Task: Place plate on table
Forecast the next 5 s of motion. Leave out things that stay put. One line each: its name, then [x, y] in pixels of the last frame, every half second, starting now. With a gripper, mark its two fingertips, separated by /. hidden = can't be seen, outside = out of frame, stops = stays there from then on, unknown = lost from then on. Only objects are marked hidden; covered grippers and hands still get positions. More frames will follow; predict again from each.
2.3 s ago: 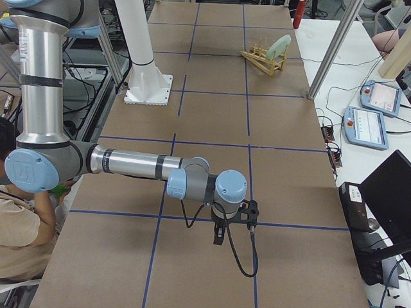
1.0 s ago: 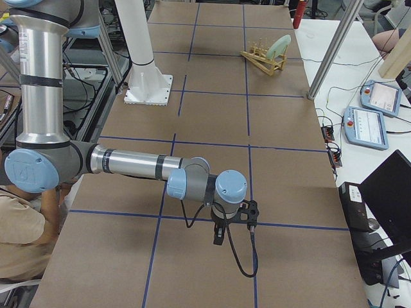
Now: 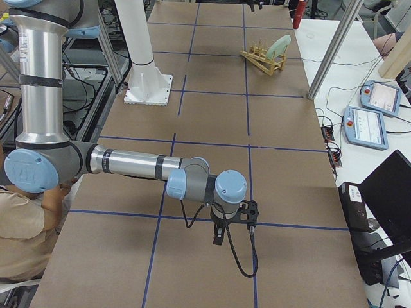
pale green plate: [278, 47] [278, 47] [278, 48] [278, 48] [278, 48] [277, 38] [277, 28] [254, 43] [232, 58] [214, 69] [211, 71]
robot's left gripper: [255, 20]/[263, 17] [268, 33]/[277, 28] [275, 41]/[285, 35] [278, 43]/[286, 39] [280, 43]/[287, 40] [285, 40]/[285, 40] [283, 20]/[283, 20] [258, 42]/[258, 42] [232, 68]/[232, 68] [220, 79]/[220, 80] [221, 78]/[221, 80]

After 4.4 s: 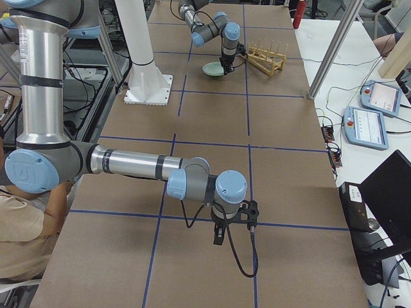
robot's left gripper: [222, 78]/[223, 78] [219, 79]/[220, 80] [228, 67]/[230, 75] [254, 24]/[255, 34] outside outside stops

